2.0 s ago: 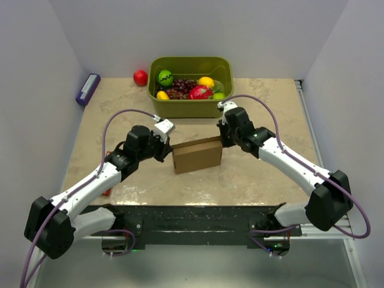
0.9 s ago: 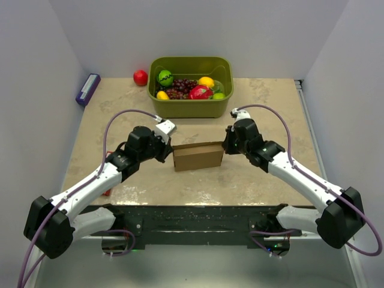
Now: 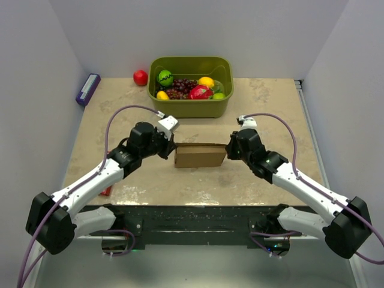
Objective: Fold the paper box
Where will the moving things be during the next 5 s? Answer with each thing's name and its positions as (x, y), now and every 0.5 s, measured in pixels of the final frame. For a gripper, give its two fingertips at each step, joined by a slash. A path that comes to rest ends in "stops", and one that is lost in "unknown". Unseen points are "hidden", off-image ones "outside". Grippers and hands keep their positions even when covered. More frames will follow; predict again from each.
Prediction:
robot's left gripper: (177, 145)/(177, 145) (180, 140)/(181, 141) (176, 136)/(186, 141) (177, 139)/(183, 142) (174, 140)/(184, 146) (176, 142)/(182, 145) (178, 146)/(181, 148) (180, 145)/(180, 145) (183, 142)/(183, 142) stops

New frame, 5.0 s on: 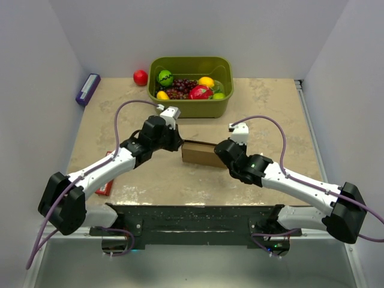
brown paper box: (205, 154) (204, 154) (204, 155) (207, 158) (210, 160) (213, 162) (215, 169) stops
robot's left gripper: (183, 142)/(183, 142) (181, 144)/(181, 144) (180, 142)/(180, 142) (185, 145)/(185, 145) (190, 146)/(190, 146) (191, 146)/(193, 147) (191, 149)/(196, 151) (194, 150)/(197, 152) stops
robot's right gripper: (231, 151)/(231, 151) (230, 151)/(230, 151) (222, 151)/(228, 150) (223, 142)/(232, 142) (224, 149)/(230, 150) (226, 152)/(230, 153) (226, 155)/(231, 156) (225, 155)/(234, 156) (221, 156)/(226, 155) (215, 163)/(220, 161) (215, 164)/(218, 162)

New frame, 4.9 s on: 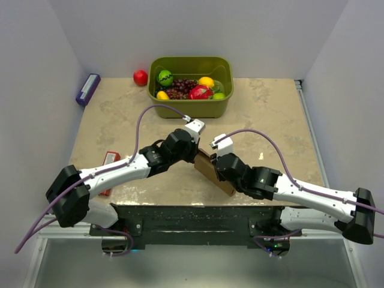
robot's left gripper: (197, 151)/(199, 151) (197, 151)/(199, 152) (194, 150)/(201, 154) (191, 153)/(198, 157) (192, 136)/(202, 140) (197, 140)/(206, 143) (199, 145)/(205, 147) (200, 148)/(204, 149) stops
robot's right gripper: (214, 164)/(219, 162) (216, 164)/(218, 162) (217, 162)/(219, 161) (218, 161)/(219, 161) (216, 163)/(217, 162) (216, 163)/(216, 163) (216, 164)/(216, 163) (214, 165)/(216, 164) (211, 168)/(222, 164) (234, 173)/(237, 173) (235, 178)/(237, 178)

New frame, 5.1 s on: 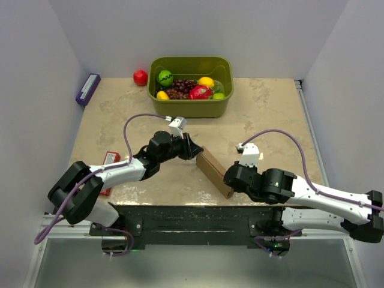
robot's left gripper: (199, 148)/(202, 149) (200, 148)/(203, 149) (201, 148)/(204, 149) (201, 148)/(204, 149) (203, 149)/(206, 150) (203, 149)/(206, 150) (204, 149)/(207, 150) (205, 150)/(208, 152) (206, 151)/(208, 153) (201, 151)/(208, 155) (196, 145)/(203, 148)
robot's right gripper: (235, 178)/(236, 178) (235, 180)/(236, 180) (234, 182)/(234, 182) (234, 182)/(234, 182) (234, 184)/(235, 184) (234, 186)/(235, 186) (231, 189)/(232, 189) (216, 181)/(232, 178) (214, 172)/(229, 167) (215, 174)/(223, 171) (215, 174)/(222, 171)

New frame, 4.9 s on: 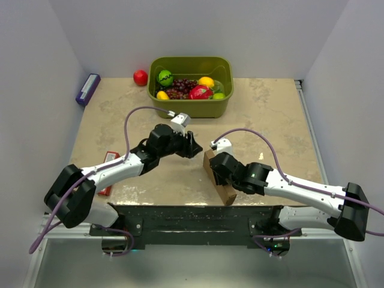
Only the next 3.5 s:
brown paper box: (220, 178) (220, 178) (220, 178) (218, 166) (213, 153) (209, 152) stops
robot's left gripper: (195, 145)/(202, 148) (202, 147)/(208, 150) (201, 148)/(208, 151) (163, 122)/(180, 126) (131, 123)/(151, 126) (129, 128)/(149, 131) (125, 127)/(145, 129) (123, 121)/(143, 124)
robot's right gripper: (215, 174)/(222, 171) (215, 174)/(222, 171) (215, 174)/(222, 171) (216, 158)/(223, 155) (206, 148)/(212, 145) (189, 155)/(203, 146) (175, 141)/(194, 132) (228, 117)/(248, 117)

